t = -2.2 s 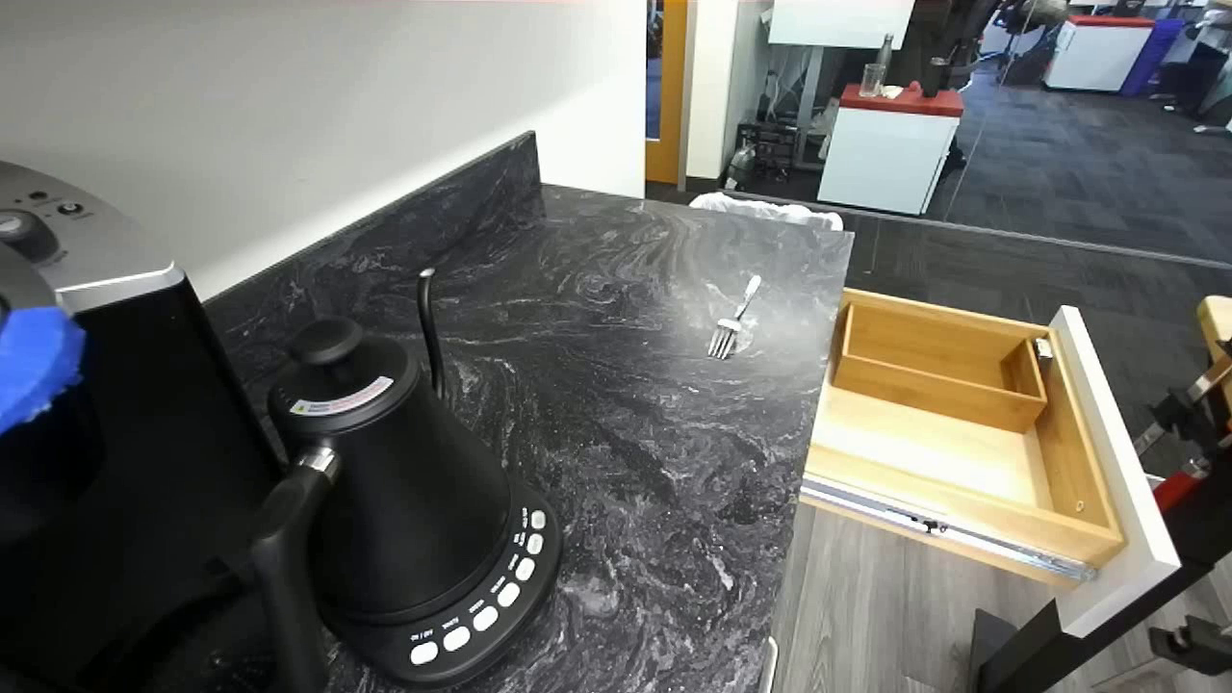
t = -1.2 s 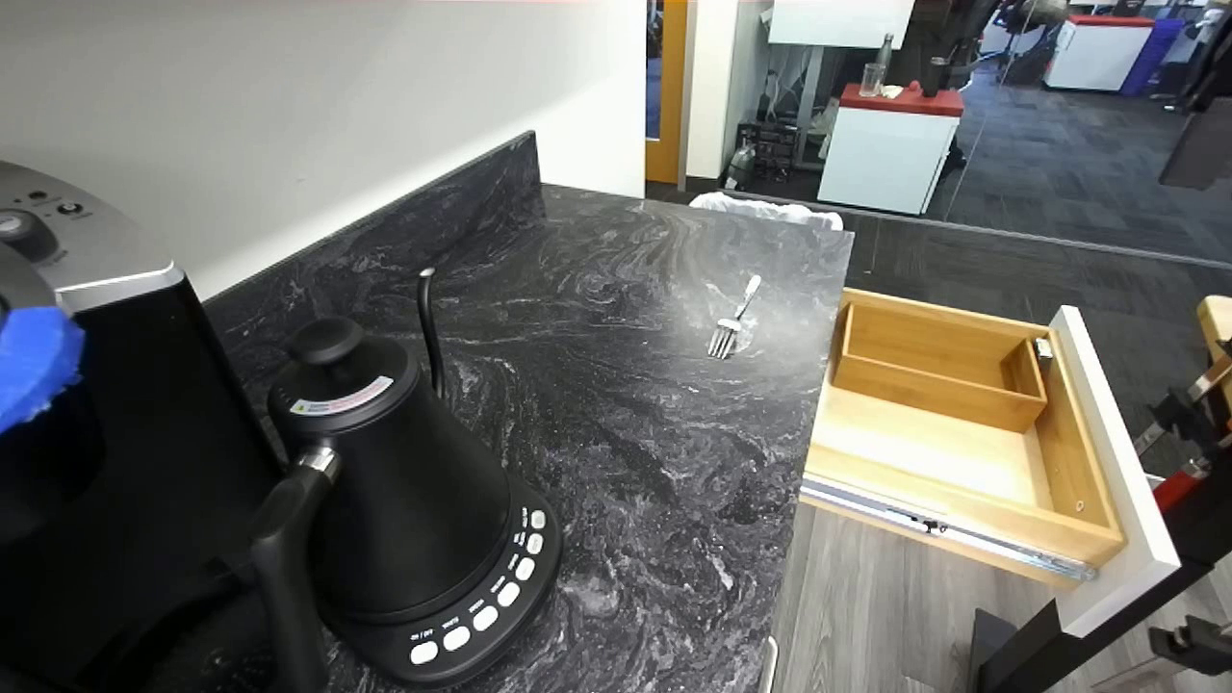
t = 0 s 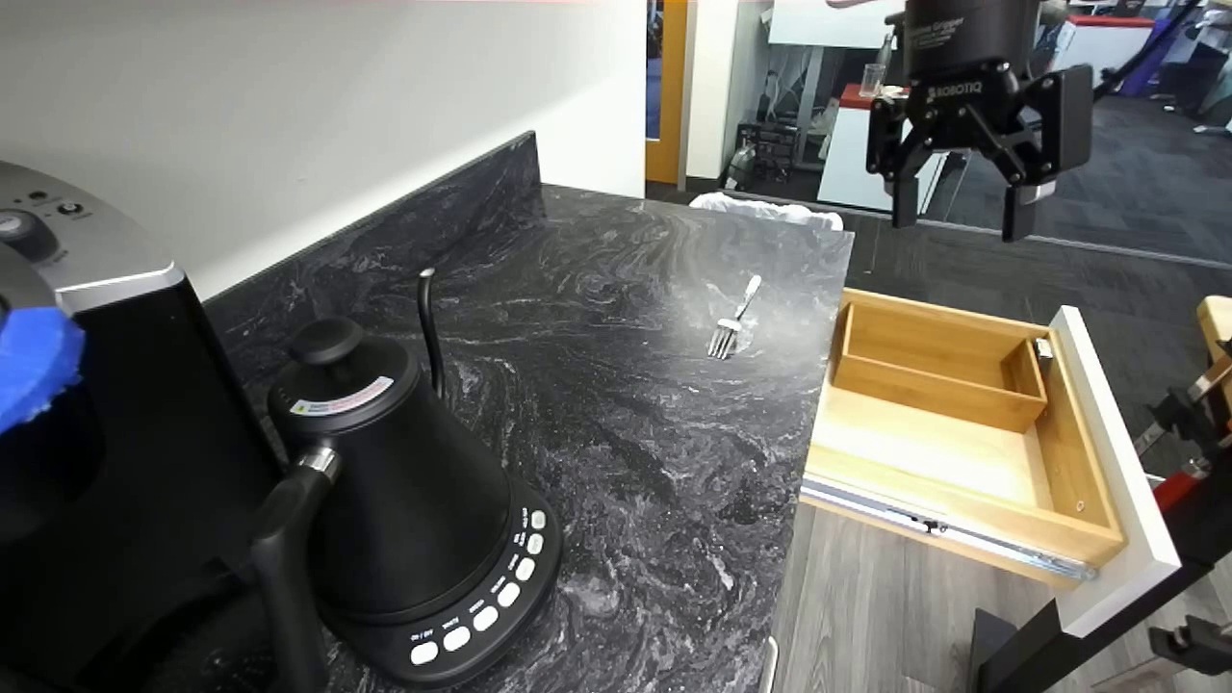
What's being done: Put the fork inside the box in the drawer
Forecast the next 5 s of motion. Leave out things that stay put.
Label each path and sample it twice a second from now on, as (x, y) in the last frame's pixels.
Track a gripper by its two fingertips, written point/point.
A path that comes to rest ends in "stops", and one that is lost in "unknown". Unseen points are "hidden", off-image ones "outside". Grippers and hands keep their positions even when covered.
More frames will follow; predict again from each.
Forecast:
gripper: (907, 223)/(1010, 235) (873, 194)/(983, 197) (866, 192)/(978, 191) (865, 192)/(978, 191) (848, 205)/(956, 206) (792, 227)/(881, 235) (752, 239)/(831, 253) (731, 273)/(804, 288) (711, 286)/(782, 301) (707, 278)/(772, 293) (718, 278)/(781, 294)

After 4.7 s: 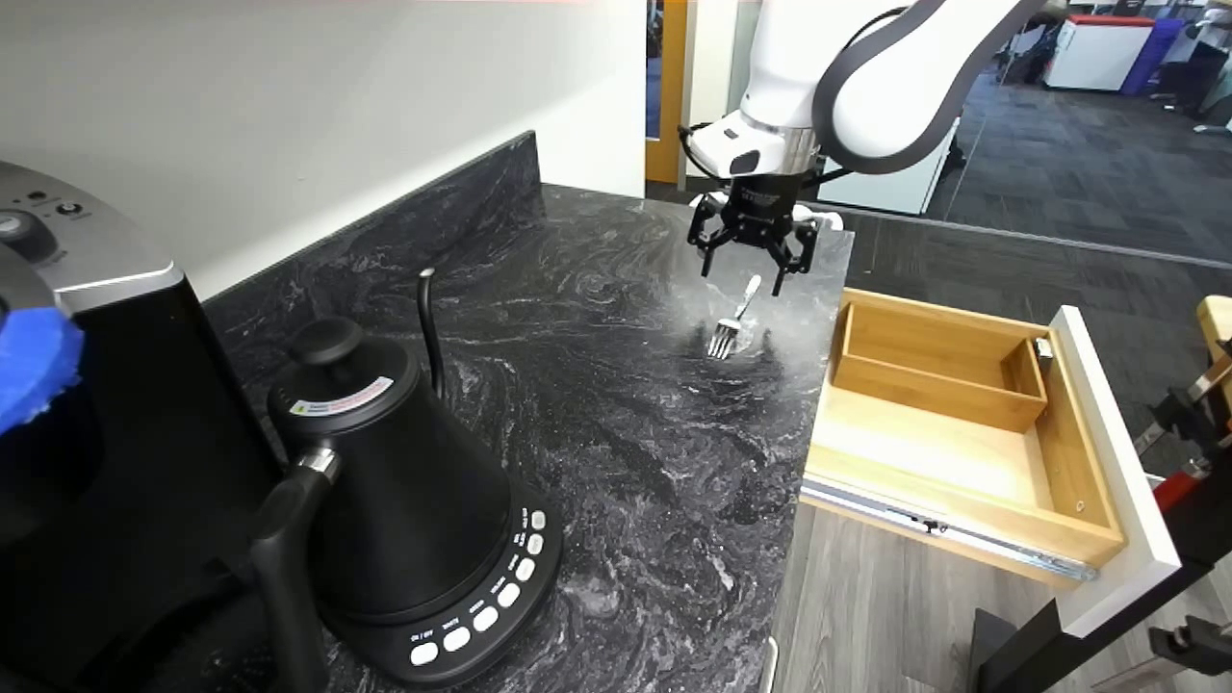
silver fork: (733, 318) (733, 318) (733, 318) (733, 318) (733, 318) (733, 317) (731, 315) (730, 307) (733, 281) (752, 252) (803, 196)
gripper: (709, 275)/(772, 292) (721, 280)/(784, 294) (720, 282)/(783, 295) (718, 305)/(781, 317) (719, 308)/(768, 318) (730, 310)/(748, 313) (738, 310)/(743, 311) (736, 302)/(741, 303) (743, 281)/(748, 282) (761, 253)/(766, 255) (814, 194)/(820, 196)

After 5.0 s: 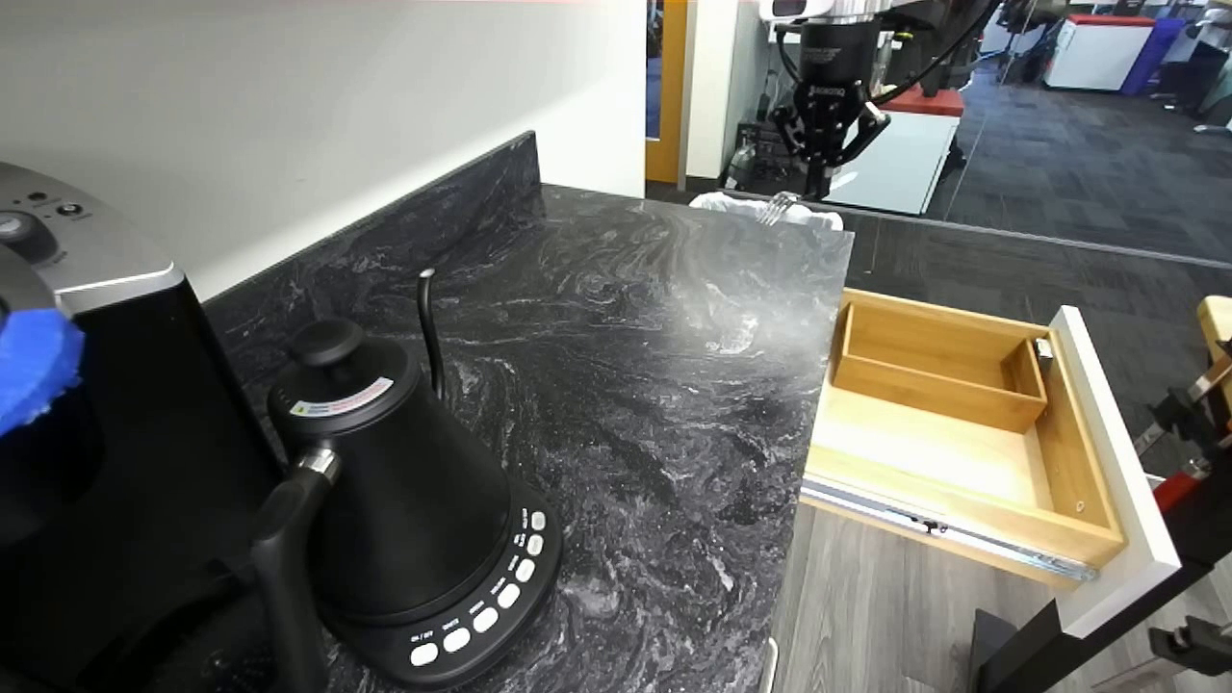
silver fork: (803, 196) (868, 171) (881, 205) (896, 236) (908, 242) (925, 225) (943, 207) (967, 209) (997, 232) (1015, 246) (1019, 249)
gripper: (814, 194)/(820, 196) (876, 169)/(882, 170) (882, 205)/(887, 208) (905, 244)/(910, 248) (911, 240)/(915, 244) (924, 213)/(928, 216) (949, 198)/(952, 201) (967, 203)/(970, 205) (1011, 236)/(1013, 239) (1020, 247)/(1024, 250) (1025, 251)/(1028, 253)

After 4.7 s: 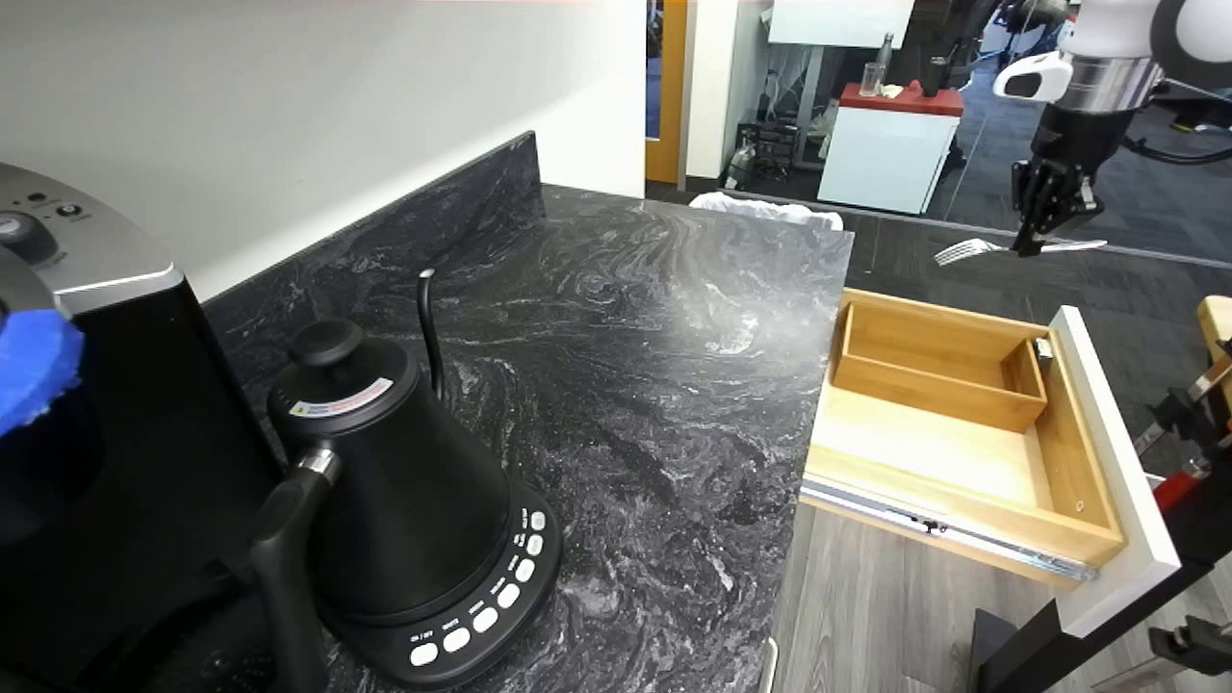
silver fork: (1018, 248) (1020, 250) (1019, 248) (1018, 245) (1018, 245) (1017, 246) (1016, 246) (1010, 246) (1003, 246) (994, 255) (985, 263)
gripper: (1023, 249)/(1026, 252) (1025, 250)/(1028, 253) (1023, 246)/(1026, 249) (1022, 245)/(1026, 248) (1023, 245)/(1026, 248) (1023, 245)/(1026, 248) (1022, 245)/(1025, 249) (1022, 246)/(1025, 249) (1008, 246)/(1011, 249) (994, 253)/(996, 256) (999, 279)/(1001, 282)

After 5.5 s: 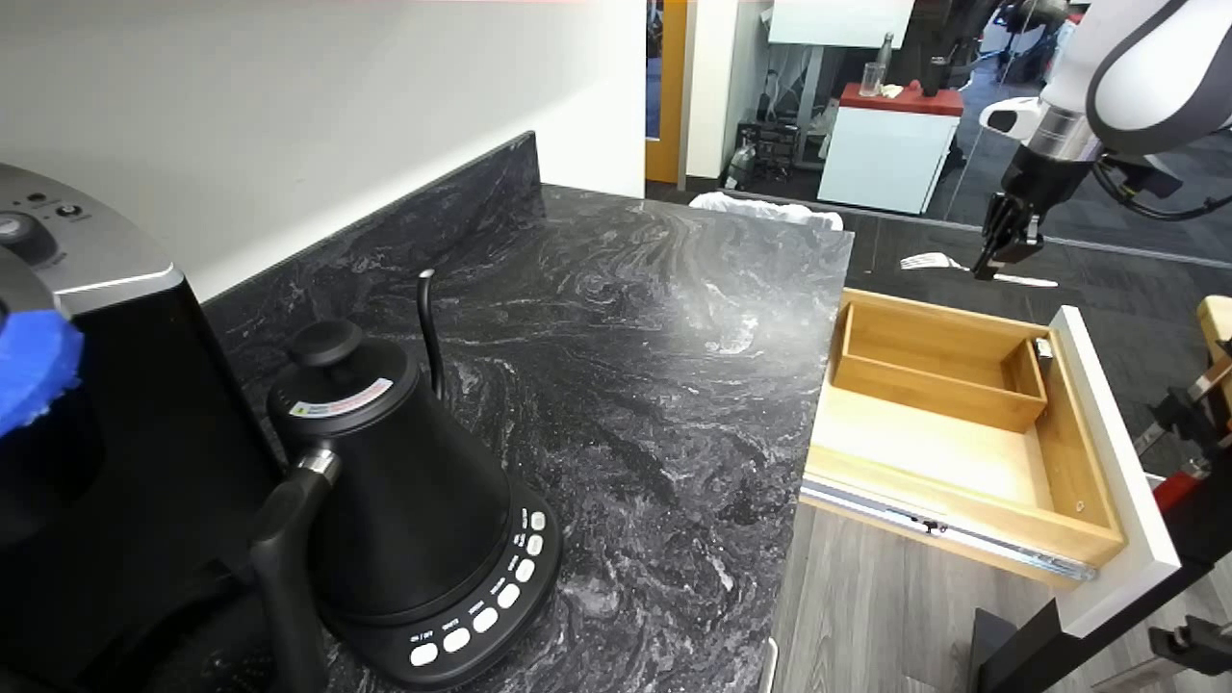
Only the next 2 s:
silver fork: (976, 271) (963, 293) (945, 353) (940, 377) (941, 377)

